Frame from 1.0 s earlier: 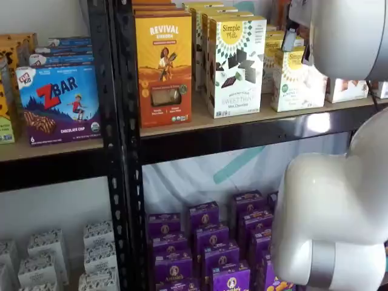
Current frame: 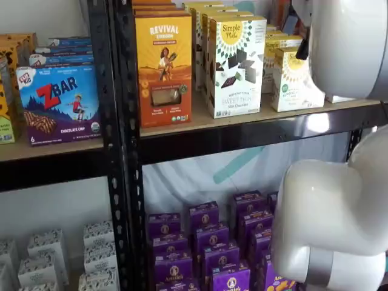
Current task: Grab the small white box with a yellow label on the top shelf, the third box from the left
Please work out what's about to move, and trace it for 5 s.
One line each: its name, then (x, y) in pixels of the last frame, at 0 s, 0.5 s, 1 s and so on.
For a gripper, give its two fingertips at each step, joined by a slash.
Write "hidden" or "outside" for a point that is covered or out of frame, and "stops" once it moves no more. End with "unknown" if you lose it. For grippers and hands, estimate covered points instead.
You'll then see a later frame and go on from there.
small white box with yellow label: (299, 79) (299, 79) (299, 79) (299, 79) (299, 80) (300, 80) (301, 80) (301, 80) (302, 81) (308, 78) (316, 82)
robot gripper: (301, 59)/(287, 34) (302, 67)/(287, 45) (305, 72)/(289, 49) (305, 75)/(289, 53) (304, 78)/(289, 58) (302, 80)/(292, 65) (301, 81)/(294, 68) (301, 81)/(294, 68) (300, 81)/(294, 69) (306, 78)/(300, 67) (315, 82)/(308, 70)

